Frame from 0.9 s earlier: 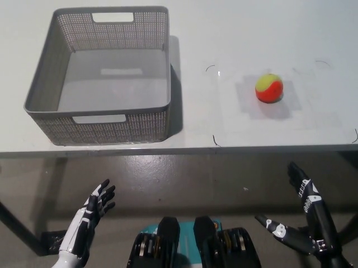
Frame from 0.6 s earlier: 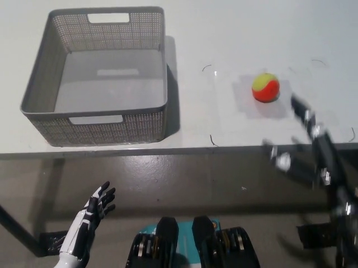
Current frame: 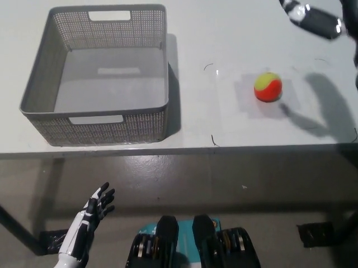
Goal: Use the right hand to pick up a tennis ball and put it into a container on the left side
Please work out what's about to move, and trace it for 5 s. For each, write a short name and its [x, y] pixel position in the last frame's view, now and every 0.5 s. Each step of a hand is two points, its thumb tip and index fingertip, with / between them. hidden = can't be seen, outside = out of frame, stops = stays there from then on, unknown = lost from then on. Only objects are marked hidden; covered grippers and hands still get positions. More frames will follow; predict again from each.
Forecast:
yellow and orange tennis ball: [268, 87] [271, 87] [271, 87] [271, 87] [271, 87] [271, 87] [270, 88] [270, 88] [273, 87] [274, 53] [244, 1]
left robot hand: [93, 199]/[107, 183] [92, 199]/[107, 183] [90, 198]/[106, 181] [88, 199]/[104, 181] [83, 200]/[99, 183] [80, 199]/[97, 181] [79, 198]/[96, 181] [78, 198]/[95, 181] [76, 197]/[94, 180] [76, 197]/[93, 180] [76, 201]/[93, 183]
right robot hand: [278, 0]/[313, 0] outside [246, 8]/[270, 0] [237, 58]/[257, 23] [233, 74]/[252, 41] [236, 82]/[254, 50] [240, 97]/[256, 65] [249, 95]/[257, 68] [258, 83]/[264, 64] [261, 42]/[267, 28] [227, 0]/[234, 0]

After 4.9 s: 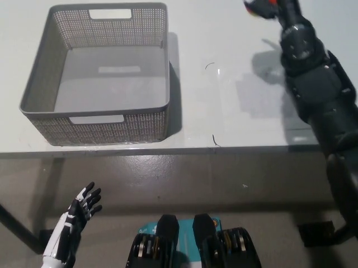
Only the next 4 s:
yellow and orange tennis ball: [262, 1] [175, 2] [121, 22] [107, 64] [81, 78] [73, 71] [71, 74] [68, 78] [69, 78]
left robot hand: [76, 200]/[93, 183] [78, 202]/[95, 184] [80, 201]/[97, 183] [79, 197]/[97, 180] [79, 196]/[97, 178] [82, 198]/[100, 181] [83, 207]/[100, 190] [82, 215]/[99, 198] [81, 206]/[98, 189]
right robot hand: [245, 0]/[253, 0] [156, 1]/[160, 0] [101, 20]/[101, 16] [97, 63]/[99, 40] [97, 79]/[106, 32] [107, 55]/[128, 9] [161, 82]/[185, 27] [229, 157]/[259, 103] [254, 195]/[290, 148]

